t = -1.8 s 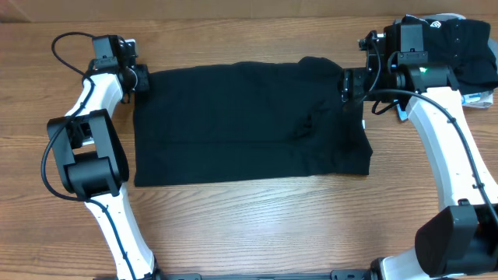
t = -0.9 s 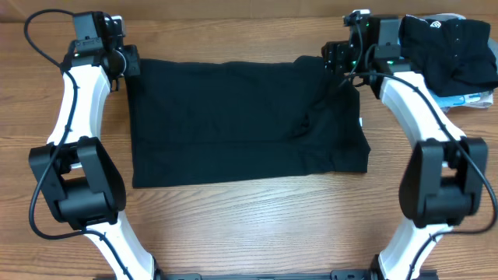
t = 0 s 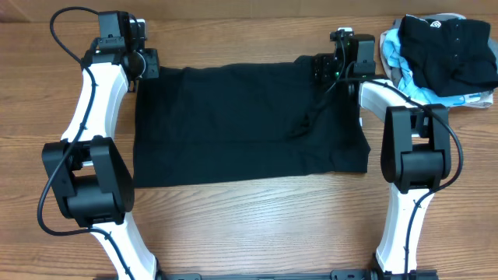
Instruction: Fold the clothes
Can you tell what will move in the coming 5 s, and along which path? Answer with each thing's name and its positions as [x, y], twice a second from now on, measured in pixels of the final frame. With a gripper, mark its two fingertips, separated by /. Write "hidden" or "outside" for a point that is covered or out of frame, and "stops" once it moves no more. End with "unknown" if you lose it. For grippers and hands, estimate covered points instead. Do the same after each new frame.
black T-shirt: [250, 121] [250, 121] [250, 121] [250, 121] [250, 121] [250, 121] [250, 121] [250, 121] [251, 121] [252, 124] [251, 138]
robot's left gripper: [148, 65]/[148, 65] [147, 66]/[148, 66] [147, 66]/[148, 66] [143, 69]/[144, 69] [144, 81]/[144, 81] [144, 81]/[144, 81] [144, 81]/[144, 81] [144, 81]/[144, 81] [140, 90]/[140, 90] [142, 95]/[142, 95] [143, 104]/[144, 104]
robot's right gripper: [313, 62]/[329, 60] [313, 63]/[331, 63] [319, 66]/[326, 66] [336, 46]/[340, 46] [332, 48]/[346, 47] [309, 70]/[321, 68] [312, 65]/[324, 63] [322, 68]/[322, 68] [327, 62]/[327, 62] [325, 66]/[325, 66] [335, 128]/[335, 128]

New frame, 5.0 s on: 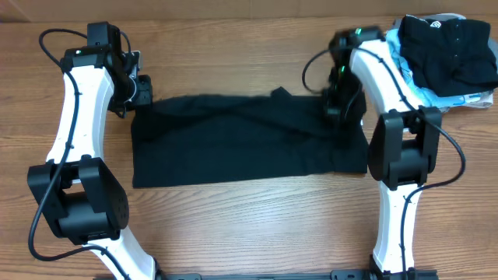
robot's right gripper: [335, 128]/[335, 128] [333, 125]/[346, 125] [290, 92]/[310, 88] [281, 102]/[301, 95] [290, 98]/[293, 97] [303, 77]/[303, 77] [299, 93]/[299, 93] [278, 135]/[286, 134] [286, 85]/[304, 84] [297, 92]/[319, 89] [295, 97]/[303, 95]

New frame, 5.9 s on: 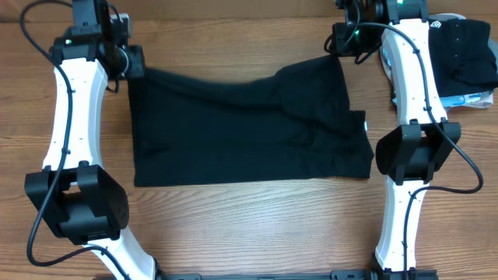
black T-shirt: [251, 127] [248, 119] [246, 120] [246, 127] [246, 128] [246, 128] [246, 128] [246, 128] [235, 128] [224, 128] [219, 129]
robot's left gripper: [132, 62]/[132, 62] [127, 38]/[127, 38] [133, 73]/[134, 73] [133, 97]/[134, 97] [117, 106]/[144, 104] [115, 115]/[150, 110] [117, 118]/[148, 117] [124, 125]/[151, 126] [141, 126]/[143, 126] [126, 136]/[127, 136] [109, 115]/[109, 115]
robot's right gripper: [332, 51]/[332, 51] [349, 33]/[349, 33] [344, 69]/[344, 69] [321, 111]/[321, 111] [323, 127]/[337, 128] [311, 103]/[337, 102] [298, 100]/[323, 96] [298, 98]/[322, 95] [298, 97]/[322, 94] [303, 97]/[318, 97] [300, 105]/[300, 105]

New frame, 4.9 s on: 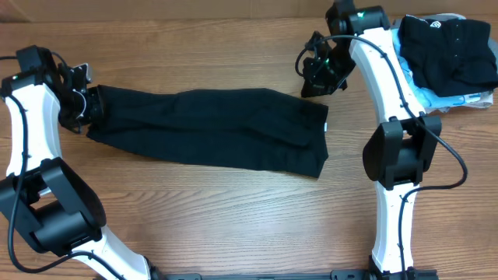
black T-shirt: [216, 128] [234, 130] [240, 130] [245, 130] [245, 130] [245, 130] [245, 130] [245, 130] [245, 130] [244, 130] [260, 131]
robot's left gripper: [106, 114]/[107, 114] [158, 108]/[158, 108] [206, 116]/[215, 121] [191, 99]/[222, 110] [154, 83]/[189, 85] [114, 94]/[150, 88] [110, 96]/[147, 89] [107, 97]/[144, 90] stops
robot's right gripper: [302, 99]/[302, 99] [300, 105]/[300, 105] [317, 83]/[317, 83] [328, 87]/[338, 91] [320, 108]/[335, 111] [316, 119]/[335, 121] [325, 106]/[349, 108] [315, 123]/[341, 124] [299, 138]/[326, 138] [297, 139]/[324, 138] [319, 142]/[320, 142]

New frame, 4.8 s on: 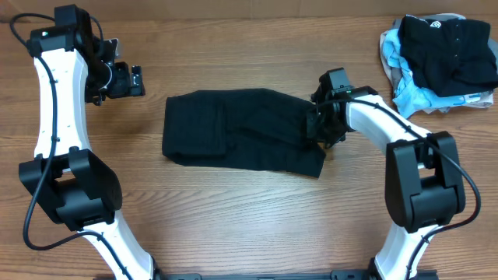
black T-shirt: [244, 130] [283, 133] [282, 131] [267, 134] [252, 140] [251, 140] [247, 136] [242, 130] [232, 125] stops
robot's left gripper: [106, 98]/[144, 92] [106, 99]/[144, 92] [107, 99]/[144, 92] [106, 98]/[144, 91] [106, 96]/[144, 89] [110, 100]/[146, 93] [110, 100]/[146, 93] [110, 100]/[146, 93] [110, 100]/[146, 93] [96, 98]/[132, 89] [80, 104]/[116, 92]
robot's right gripper: [306, 141]/[314, 142] [352, 145]/[352, 145] [329, 114]/[329, 114] [242, 125]/[242, 125] [216, 139]/[240, 131] [237, 129]/[255, 122] [258, 120]/[271, 116] [260, 116]/[260, 115] [221, 123]/[244, 115] [214, 136]/[242, 121] [196, 149]/[221, 129]

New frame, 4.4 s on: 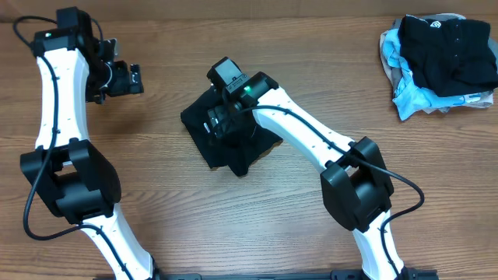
black T-shirt: [232, 124] [232, 124] [233, 124] [234, 124] [269, 97] [325, 52] [427, 27] hidden hidden hidden [453, 40]
robot's left gripper: [104, 97]/[140, 89] [80, 104]/[116, 92] [80, 104]/[116, 92] [80, 103]/[116, 91] [81, 103]/[116, 91] [81, 103]/[116, 91] [80, 101]/[115, 88] [78, 93]/[113, 79] [85, 86]/[120, 72] stops
robot's right gripper: [219, 132]/[247, 119] [195, 150]/[220, 129] [201, 156]/[222, 137] [214, 147]/[215, 146] [238, 115]/[239, 115] [315, 40]/[316, 40] outside outside [475, 15]/[476, 15] [401, 32]/[437, 25] outside

